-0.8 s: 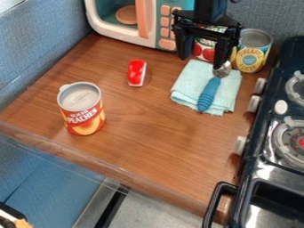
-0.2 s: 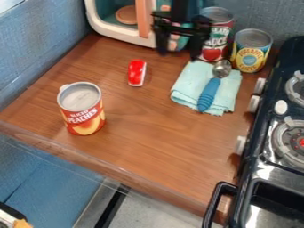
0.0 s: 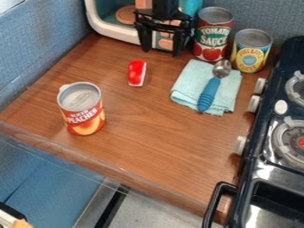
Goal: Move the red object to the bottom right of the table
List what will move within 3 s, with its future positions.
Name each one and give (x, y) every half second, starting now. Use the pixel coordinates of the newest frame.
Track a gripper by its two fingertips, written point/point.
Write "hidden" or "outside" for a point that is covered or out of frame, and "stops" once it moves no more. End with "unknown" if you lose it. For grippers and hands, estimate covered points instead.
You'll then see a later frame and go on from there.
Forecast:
red and white toy sushi: (137, 73) (137, 73) (137, 73) (139, 73) (153, 81) (169, 118) (174, 141)
black robot gripper: (146, 51)/(175, 56) (127, 57)/(156, 62) (122, 72)/(151, 78) (128, 74)/(149, 79) (142, 83)/(164, 88) (157, 120)/(181, 126) (162, 142)/(186, 150)

